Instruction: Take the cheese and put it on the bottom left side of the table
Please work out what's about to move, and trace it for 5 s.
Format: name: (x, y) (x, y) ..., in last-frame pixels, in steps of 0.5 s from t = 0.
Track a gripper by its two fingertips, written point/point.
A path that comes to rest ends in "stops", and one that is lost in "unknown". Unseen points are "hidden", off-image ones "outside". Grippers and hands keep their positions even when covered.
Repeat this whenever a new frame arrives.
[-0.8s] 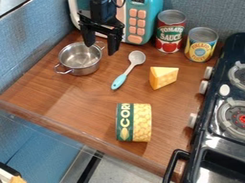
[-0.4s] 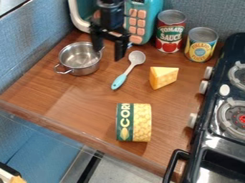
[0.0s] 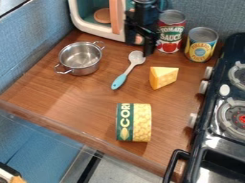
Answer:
yellow cheese wedge: (163, 77) (163, 77) (163, 77) (163, 77) (161, 78) (148, 81) (116, 85) (84, 89) (79, 92) (80, 95) (80, 95)
black robot gripper: (130, 45)/(148, 55) (153, 52)/(167, 63) (165, 59)/(178, 72) (165, 69)/(176, 80) (167, 72)/(173, 78) (153, 75)/(160, 81) (121, 77)/(128, 84) (88, 79)/(96, 87) (78, 80)/(91, 90) (77, 77)/(95, 88) (84, 64)/(101, 78)

